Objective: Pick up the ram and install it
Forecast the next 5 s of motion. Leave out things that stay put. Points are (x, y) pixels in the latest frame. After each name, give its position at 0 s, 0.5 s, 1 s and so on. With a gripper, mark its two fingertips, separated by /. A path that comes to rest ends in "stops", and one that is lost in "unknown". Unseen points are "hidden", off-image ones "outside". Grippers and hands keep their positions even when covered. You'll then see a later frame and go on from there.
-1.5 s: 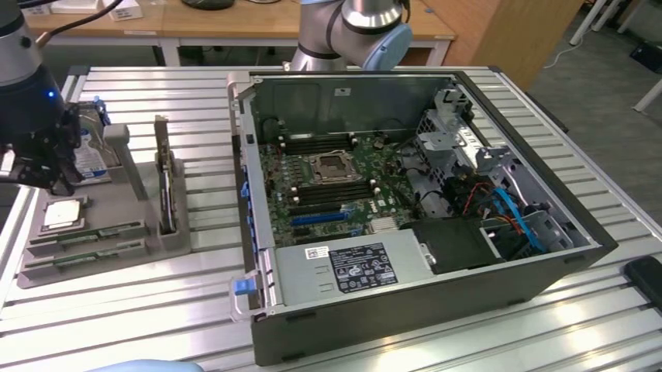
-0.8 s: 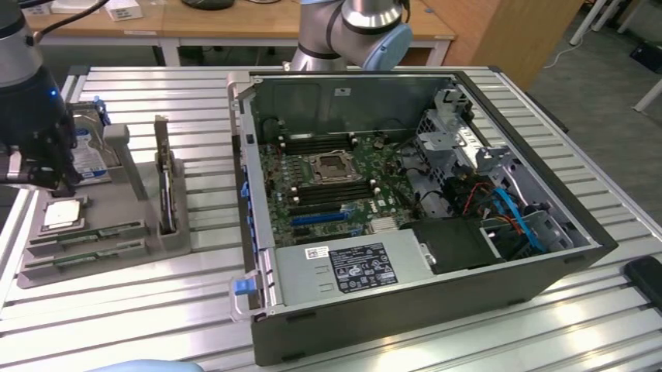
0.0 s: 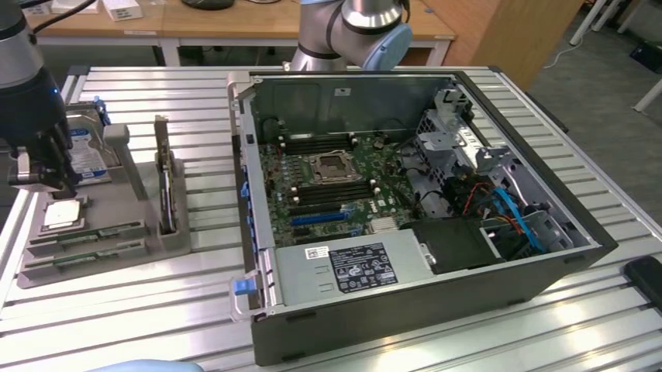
gripper: (68, 184)/(66, 196) (68, 184)/(66, 196) (68, 185)/(66, 196) (67, 191)/(65, 203) (68, 198)/(65, 211) (69, 205)/(67, 218) (70, 212)/(68, 225) (74, 212)/(71, 225) (76, 212)/(73, 225) (77, 214)/(75, 227) (80, 219)/(77, 231)

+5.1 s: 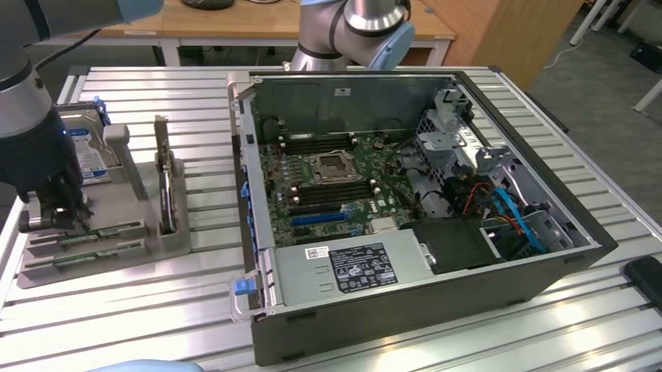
gripper: (80, 219)/(78, 232) (82, 224)/(80, 237) (83, 229)/(81, 242) (81, 234)/(79, 247) (81, 240)/(78, 253) (82, 243)/(80, 256) (83, 246)/(81, 259) (85, 248)/(83, 261) stops

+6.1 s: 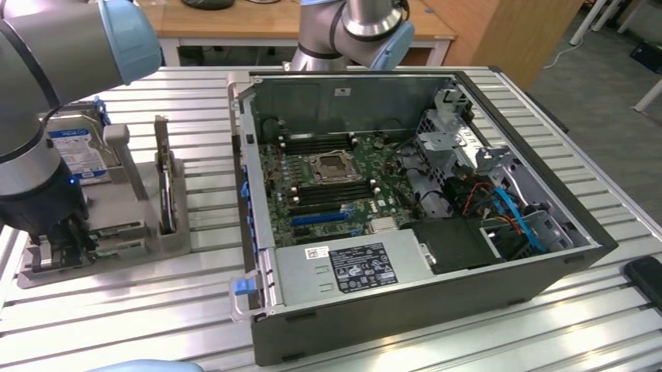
green RAM stick: (85, 256) (85, 256) (85, 256) (85, 255) (85, 255) (85, 255) (84, 253) (82, 250) (80, 246) (78, 242) (75, 239)
gripper: (86, 251)/(84, 264) (86, 251)/(84, 263) (86, 251)/(84, 263) (86, 251)/(84, 263) (85, 256)/(85, 258) (85, 256)/(85, 258) (85, 256)/(84, 258) (80, 250)/(80, 252) (78, 247)/(78, 249) (76, 244)/(76, 246) (73, 240)/(73, 242)

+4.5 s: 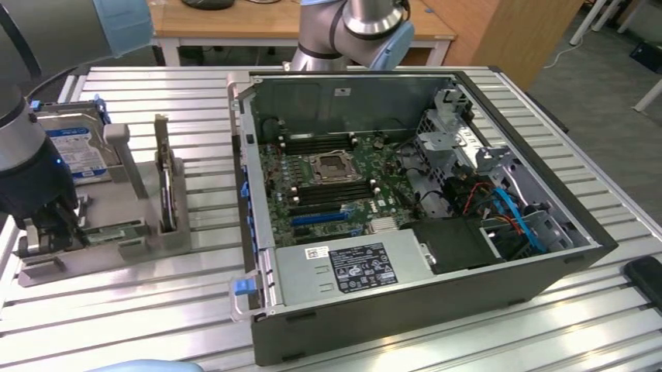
green RAM stick: (78, 242) (75, 239) (72, 236) (68, 231) (65, 226) (61, 221) (57, 216) (52, 210) (48, 204) (44, 198) (39, 191)
gripper: (76, 244)/(76, 246) (73, 240)/(73, 242) (70, 236)/(70, 238) (67, 231)/(66, 234) (63, 227)/(63, 229) (59, 222)/(59, 224) (55, 216)/(54, 218) (51, 210)/(50, 213) (46, 204)/(45, 206) (40, 197)/(40, 200) (35, 191)/(35, 193)

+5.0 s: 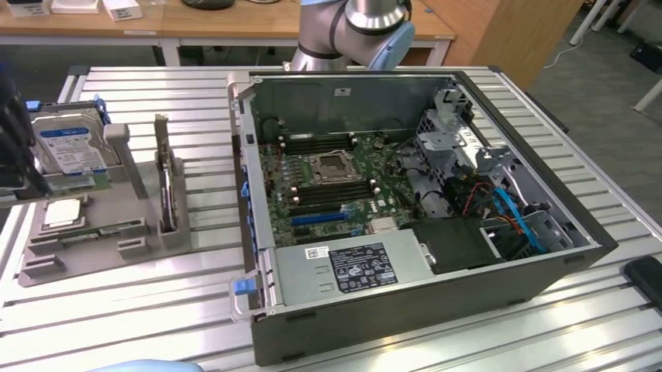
green RAM stick: (39, 191) (34, 185) (29, 179) (24, 172) (20, 165) (22, 165) (32, 164) (49, 162) (74, 160) (96, 159) (111, 158)
gripper: (35, 191)/(35, 193) (30, 184)/(29, 187) (25, 177)/(24, 180) (18, 169)/(17, 172) (13, 163)/(12, 166) (14, 163)/(13, 166) (31, 162)/(30, 164) (56, 160)/(55, 163) (82, 158)/(81, 161) (106, 157)/(106, 159) (130, 155)/(129, 157)

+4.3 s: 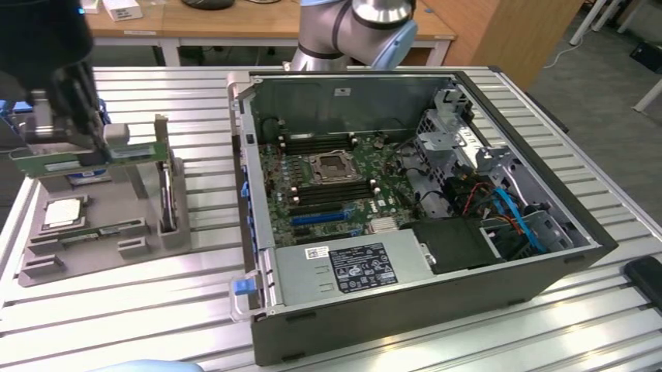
green RAM stick: (90, 159) (105, 158) (120, 157) (135, 156) (150, 155) (166, 153) (181, 152) (199, 151) (219, 150) (237, 148) (255, 147)
gripper: (97, 157)/(96, 160) (121, 156)/(121, 158) (138, 155)/(137, 157) (139, 154)/(139, 157) (153, 154)/(153, 156) (168, 152)/(168, 155) (184, 151)/(184, 154) (201, 150)/(202, 152) (220, 149)/(220, 151) (238, 148)/(238, 150) (256, 146)/(256, 148)

